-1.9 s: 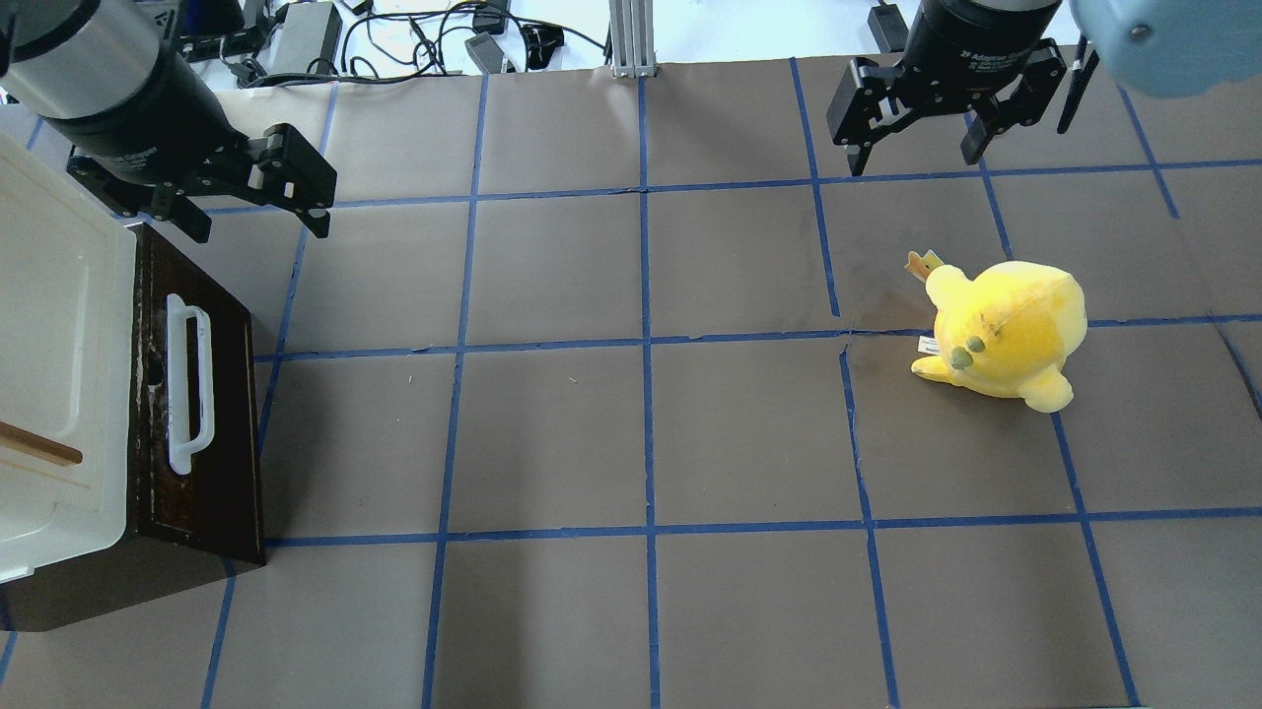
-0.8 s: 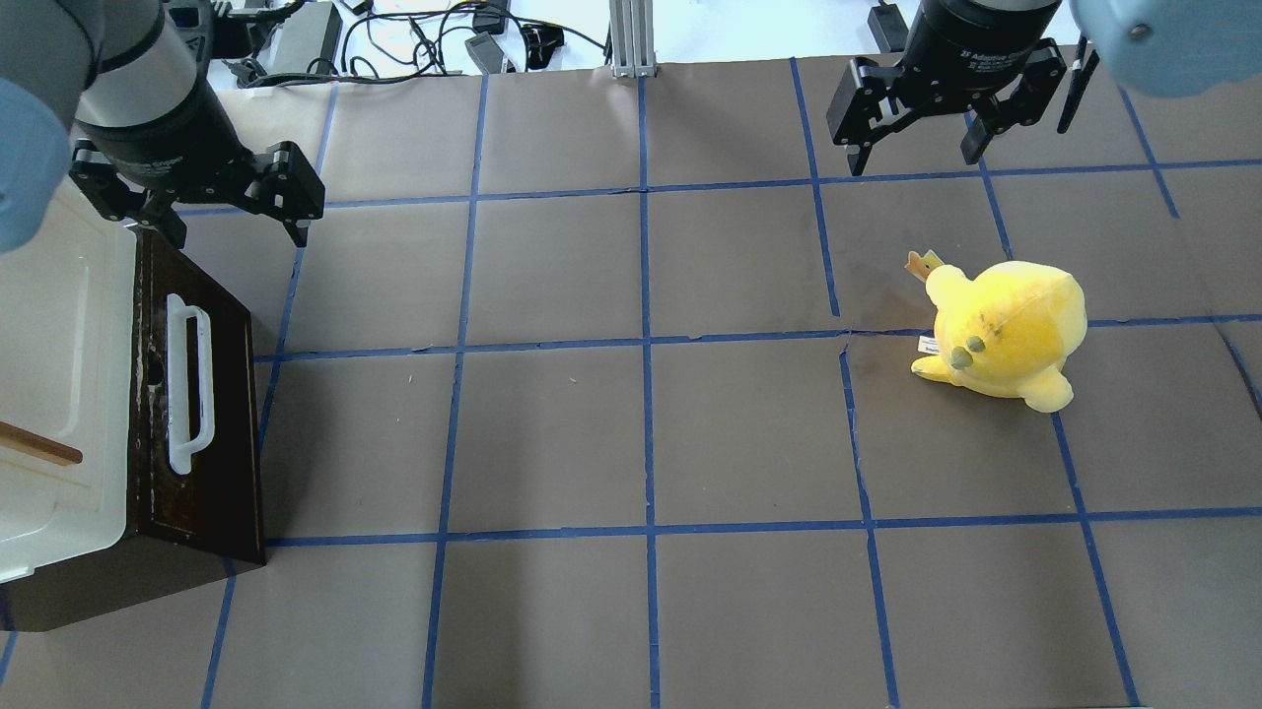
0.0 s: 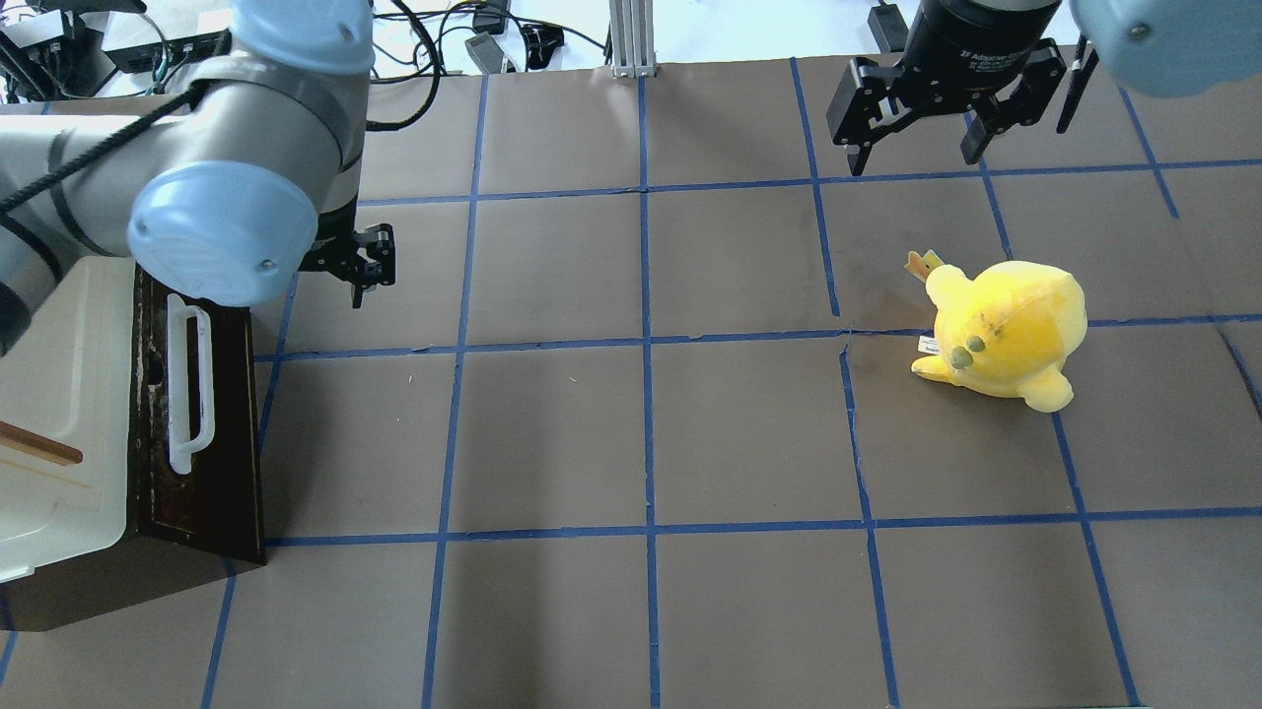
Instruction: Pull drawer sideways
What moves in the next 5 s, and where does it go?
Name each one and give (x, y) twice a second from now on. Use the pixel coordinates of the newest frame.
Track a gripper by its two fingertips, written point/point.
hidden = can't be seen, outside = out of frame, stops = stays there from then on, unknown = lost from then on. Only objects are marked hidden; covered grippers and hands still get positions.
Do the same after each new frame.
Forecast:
robot's left gripper: (239, 316)/(337, 318) (202, 326)/(292, 347) (192, 317)/(268, 352) (202, 306)/(268, 347) (199, 315)/(262, 356) (170, 331)/(235, 373) (161, 331)/(227, 373) (163, 332)/(225, 372) (168, 339)/(225, 375) (170, 341)/(219, 372) (171, 343)/(212, 369)

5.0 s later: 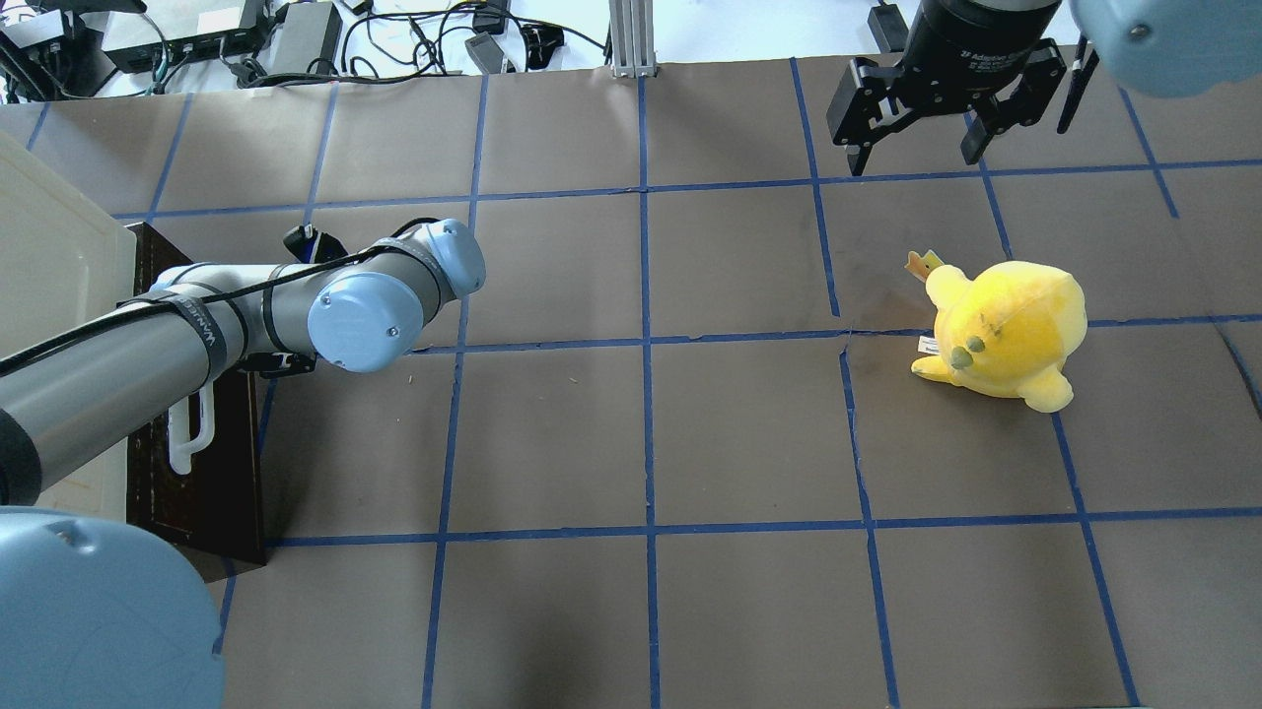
dark wooden drawer with white handle: (118, 396) (118, 396) (118, 396) (118, 396) (118, 396) (119, 396) (123, 395) (126, 394) (130, 393) (136, 392) (149, 389)
robot's left gripper: (171, 343)/(213, 369) (174, 345)/(211, 368) (177, 346)/(211, 367) (179, 347)/(210, 367) (181, 349)/(207, 365) (182, 350)/(206, 364) (185, 351)/(203, 362) (193, 347)/(209, 357) (200, 345)/(216, 354) (207, 340)/(222, 350) (221, 327)/(236, 337)

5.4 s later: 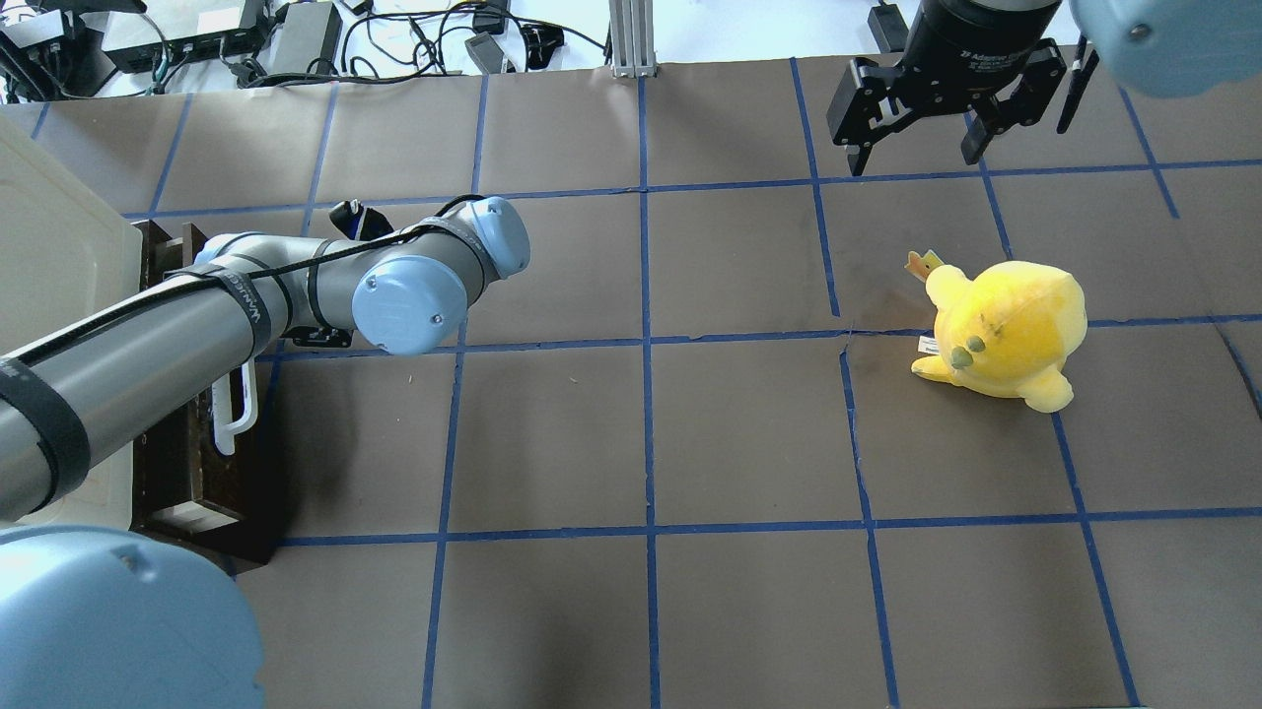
dark wooden drawer with white handle: (158, 388) (174, 386) (186, 384) (196, 381) (204, 380) (211, 378) stops
robot's left gripper: (237, 325)/(252, 334) (250, 323)/(265, 333) (262, 323)/(276, 332) (279, 316)/(294, 324) (284, 315)/(299, 323) (290, 314)/(305, 323) (294, 316)/(308, 325) (297, 316)/(312, 325) (298, 310)/(317, 321) (299, 304)/(333, 323) (350, 251)/(418, 282)

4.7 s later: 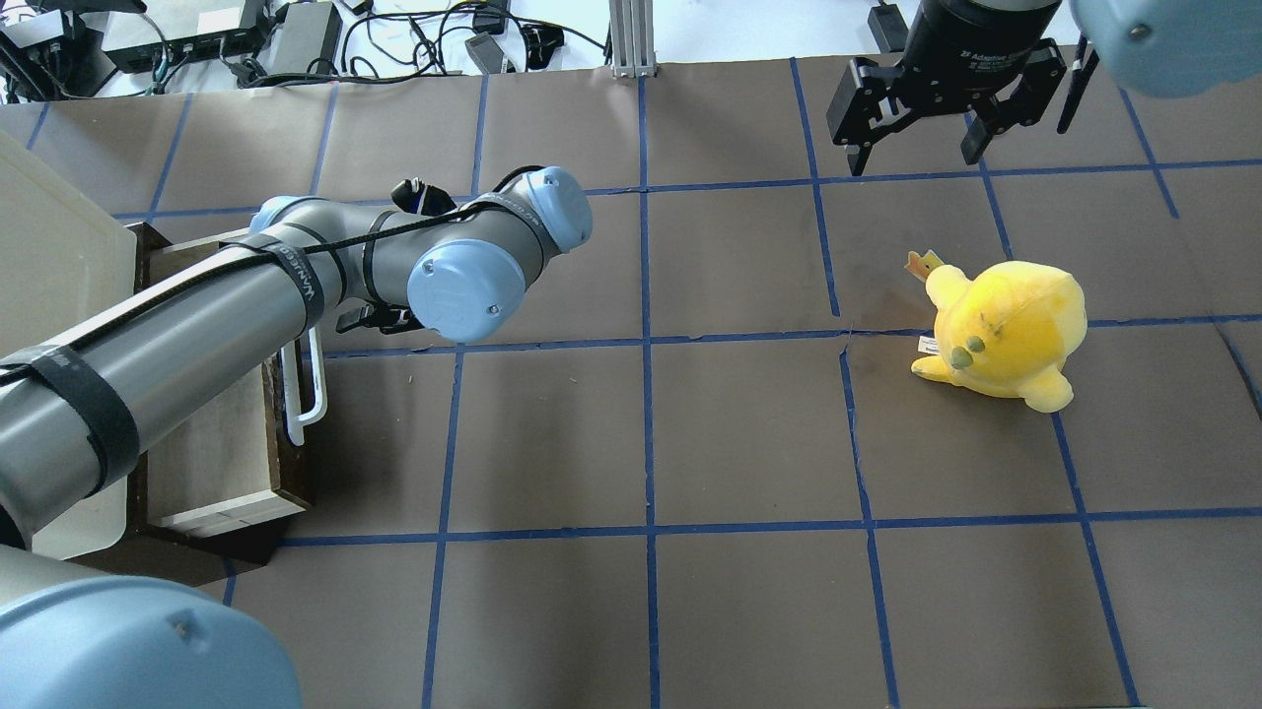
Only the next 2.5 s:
robot's left gripper: (308, 287)/(356, 314) (377, 243)/(450, 268) (388, 220)/(472, 232) (338, 196)/(427, 204) (320, 229)/(409, 233) (303, 246)/(394, 250)

